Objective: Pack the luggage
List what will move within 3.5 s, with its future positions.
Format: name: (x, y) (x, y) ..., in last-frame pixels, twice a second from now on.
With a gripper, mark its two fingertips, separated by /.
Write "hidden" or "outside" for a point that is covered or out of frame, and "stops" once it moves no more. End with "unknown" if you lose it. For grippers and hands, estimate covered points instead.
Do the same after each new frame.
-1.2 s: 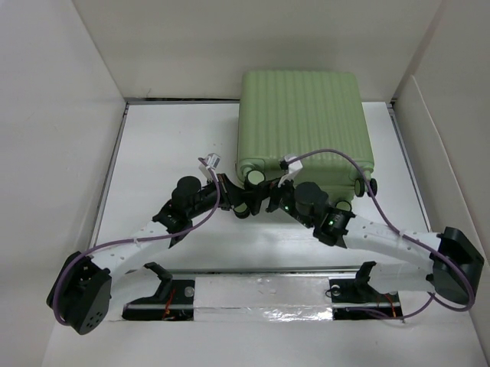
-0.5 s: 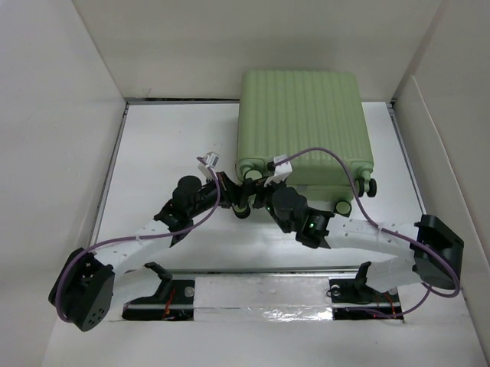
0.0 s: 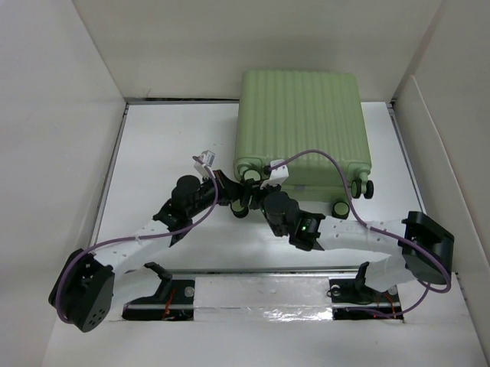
robot's left gripper: (246, 187)/(248, 187) (234, 195)/(241, 195) (237, 192)/(245, 192) (237, 187)/(244, 187) (241, 187)/(244, 187) (231, 183)/(234, 183) (236, 171)/(238, 171) (186, 174)/(206, 163)
robot's right gripper: (240, 180)/(257, 177) (240, 180)/(257, 177) (240, 181)/(257, 177) (239, 181)/(256, 177) (240, 181)/(256, 177) (248, 189)/(264, 183) (254, 193)/(269, 186) (234, 194)/(234, 194)

